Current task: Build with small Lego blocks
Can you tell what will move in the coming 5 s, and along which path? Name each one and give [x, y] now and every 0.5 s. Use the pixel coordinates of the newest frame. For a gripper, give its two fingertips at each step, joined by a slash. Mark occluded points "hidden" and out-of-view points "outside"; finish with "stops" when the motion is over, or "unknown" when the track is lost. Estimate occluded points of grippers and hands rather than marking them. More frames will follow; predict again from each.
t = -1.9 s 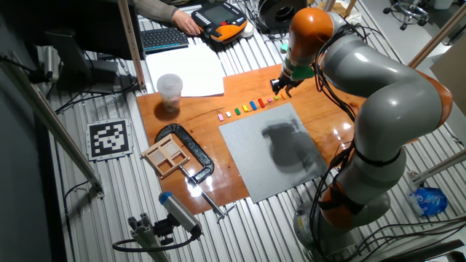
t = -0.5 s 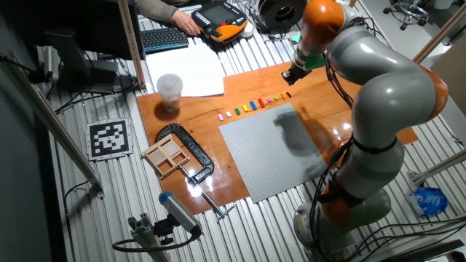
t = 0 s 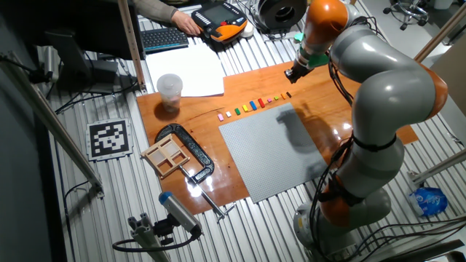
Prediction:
gripper: [291, 83]/[293, 83] [293, 83]/[295, 82] [293, 81]/[295, 81] [293, 81]/[295, 81] [293, 81]/[295, 81] [292, 80]/[293, 80] [290, 81]/[292, 80] [290, 83]/[292, 83] [290, 86]/[291, 85] [288, 90]/[292, 87] [288, 92]/[292, 89]

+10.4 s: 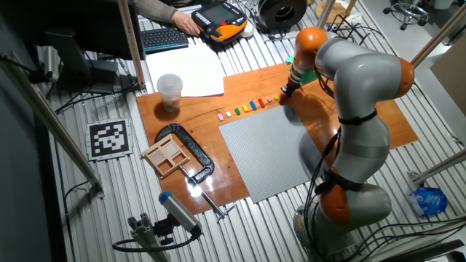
black Lego brick: [288, 95] [288, 96] [288, 101] [288, 104] stops
gripper: [287, 95]/[289, 95] [287, 98]/[288, 97] [286, 102]/[288, 101] [287, 105]/[288, 104] stops

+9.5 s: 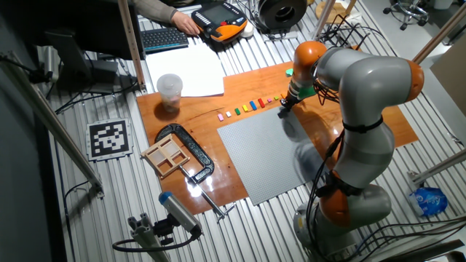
gripper: [288, 109]/[288, 109] [288, 109]/[288, 109] [289, 106]/[289, 106] [288, 102]/[289, 102] [285, 99]/[287, 99] [283, 99]/[287, 97] [281, 98]/[286, 97] [281, 98]/[285, 97] stops

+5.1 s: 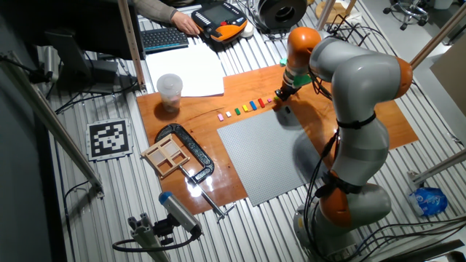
orange Lego brick: [282, 98] [282, 103] [282, 108] [283, 110] stops
gripper: [283, 101]/[284, 101] [284, 106]/[285, 106] [284, 109]/[285, 109] stops

